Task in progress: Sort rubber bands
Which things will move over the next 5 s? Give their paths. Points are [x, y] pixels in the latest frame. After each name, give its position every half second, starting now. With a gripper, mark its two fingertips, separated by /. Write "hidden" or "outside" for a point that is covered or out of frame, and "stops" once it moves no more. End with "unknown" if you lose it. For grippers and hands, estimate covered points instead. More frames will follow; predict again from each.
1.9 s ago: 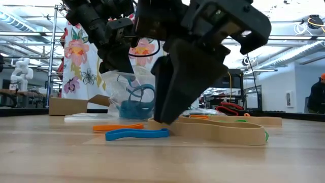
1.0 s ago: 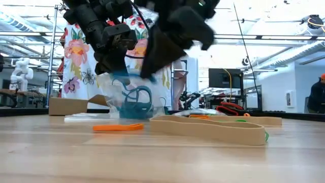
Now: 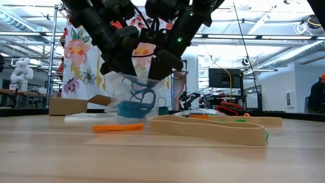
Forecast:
blue rubber band: [138, 84] [138, 89] [138, 94] [141, 92] [150, 87] [154, 93] [156, 96] [157, 96] [157, 95] [155, 97] [153, 99]
clear zip bag with blue bands: [133, 97] [134, 98] [136, 99] [137, 97] [146, 96] [149, 97] [151, 98] [153, 98] [154, 98] [152, 97] [150, 97]
robot's left gripper: [136, 80]/[136, 80] [138, 81]/[138, 81] [135, 84]/[135, 84] [136, 83]/[136, 83] [142, 81]/[142, 81] [144, 94]/[144, 94] [144, 93]/[144, 93] [146, 92]/[146, 92] [156, 84]/[157, 82] [151, 61]/[153, 57] [131, 67]/[134, 65]
robot's right gripper: [149, 87]/[149, 86] [149, 87]/[149, 84] [146, 77]/[147, 74] [170, 71]/[171, 70] [175, 79]/[176, 79] [168, 74]/[169, 74] [170, 78]/[171, 77] [168, 75]/[169, 76] [170, 79]/[170, 79] stops

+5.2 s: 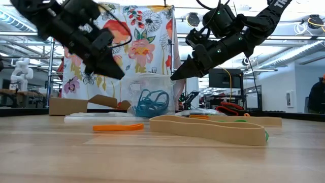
blue rubber band: [153, 99] [151, 95] [151, 97] [151, 98] [151, 98] [151, 99] [151, 99] [151, 99] [151, 99] [148, 97] [142, 97]
clear zip bag with blue bands: [150, 97] [148, 94] [148, 94] [149, 94] [148, 95] [148, 95] [149, 95] [149, 95] [149, 95] [146, 93] [141, 92]
robot's left gripper: [122, 77]/[124, 75] [124, 81]/[125, 80] [124, 84]/[126, 83] [131, 77]/[131, 77] [130, 79]/[130, 79] [130, 79]/[130, 79] [131, 79]/[131, 78] [131, 77]/[132, 76] [129, 81]/[129, 80] [133, 73]/[133, 73] [132, 75]/[132, 75]
robot's right gripper: [171, 78]/[171, 78] [168, 69]/[168, 69] [169, 69]/[169, 69] [171, 74]/[171, 74] [171, 75]/[171, 75] [163, 54]/[164, 58] [138, 61]/[139, 63] [137, 75]/[137, 75] [139, 75]/[139, 75] [134, 68]/[134, 68] [136, 71]/[136, 71]

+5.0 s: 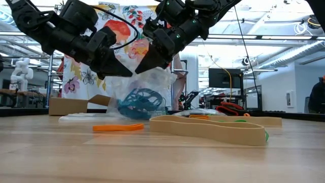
blue rubber band: [142, 97] [142, 97] [142, 97] [141, 96] [140, 95] [141, 95] [143, 96] [145, 97] [143, 98] [138, 98] [134, 98]
clear zip bag with blue bands: [141, 92] [141, 91] [140, 90] [139, 90] [140, 90] [141, 90] [142, 91] [143, 92] [141, 93] [138, 93] [134, 93]
robot's left gripper: [132, 75]/[132, 75] [131, 77]/[131, 77] [134, 72]/[134, 72] [134, 71]/[134, 71] [135, 69]/[135, 69] [134, 70]/[134, 70] [132, 71]/[132, 70] [129, 67]/[129, 66] [128, 69]/[128, 69] [127, 67]/[127, 67] [127, 64]/[127, 64]
robot's right gripper: [136, 71]/[136, 71] [124, 56]/[125, 57] [124, 54]/[124, 55] [124, 54]/[125, 54] [126, 58]/[127, 58] [126, 58]/[126, 58] [128, 60]/[128, 60] [127, 60]/[128, 60] [133, 67]/[133, 67] [152, 86]/[152, 86] [164, 85]/[164, 85]

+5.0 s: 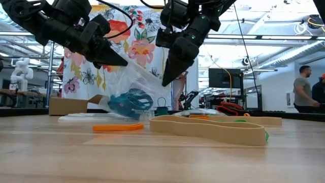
blue rubber band: [134, 98] [135, 98] [139, 98] [159, 87] [175, 80] [178, 95] [181, 107] stops
clear zip bag with blue bands: [134, 93] [135, 93] [139, 92] [156, 79] [175, 75] [181, 90] [187, 103] [190, 106] [191, 108] stops
robot's left gripper: [127, 64]/[127, 64] [127, 64]/[127, 64] [129, 59]/[129, 59] [129, 61]/[129, 58] [128, 65]/[128, 61] [127, 66]/[127, 63] [127, 67]/[128, 64] [126, 67]/[127, 64] [123, 73]/[124, 71] [112, 86]/[113, 86] [102, 107]/[104, 108]
robot's right gripper: [164, 85]/[164, 85] [155, 79]/[155, 79] [147, 73]/[148, 73] [167, 63]/[167, 63] [180, 60]/[180, 60] [198, 93]/[198, 93] [196, 95]/[199, 96] [202, 96]/[205, 95] [212, 90]/[215, 89] [176, 77]/[178, 79] [172, 85]/[174, 88]

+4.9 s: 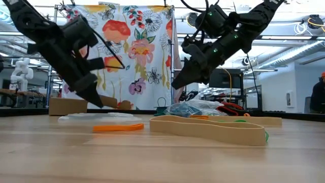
empty clear zip bag: [99, 116] [104, 111] [110, 106] [117, 96] [121, 87] [120, 87] [122, 85] [125, 85] [130, 91] [146, 91] [158, 91]
robot's left gripper: [101, 105]/[103, 106] [102, 118]/[103, 118] [117, 95]/[118, 95] [127, 75]/[127, 75] [132, 60]/[132, 60] [129, 64]/[129, 64] [132, 60]/[132, 60] [132, 59]/[132, 59] [132, 59]/[132, 59] [135, 72]/[135, 71] [141, 62]/[142, 60]
robot's right gripper: [172, 85]/[174, 87] [171, 84]/[173, 87] [164, 73]/[166, 76] [161, 66]/[164, 70] [146, 62]/[148, 67] [148, 61]/[149, 65] [152, 65]/[152, 73] [145, 55]/[143, 62] [145, 76]/[145, 76] [161, 67]/[161, 67] [175, 62]/[175, 62]

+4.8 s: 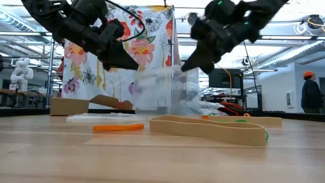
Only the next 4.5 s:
empty clear zip bag: [167, 93] [146, 89] [137, 87] [135, 86] [133, 86] [133, 86] [134, 86] [134, 86] [142, 90] [149, 87]
robot's left gripper: [138, 68]/[138, 67] [146, 50]/[145, 48] [149, 56]/[148, 54] stops
robot's right gripper: [181, 69]/[181, 69] [161, 65]/[161, 65] [154, 63]/[154, 63] [153, 61]/[153, 61] [151, 58]/[151, 58] [151, 57]/[151, 57] [151, 57]/[151, 57] [151, 58]/[151, 58] [158, 67]/[158, 67] [160, 59]/[160, 59]

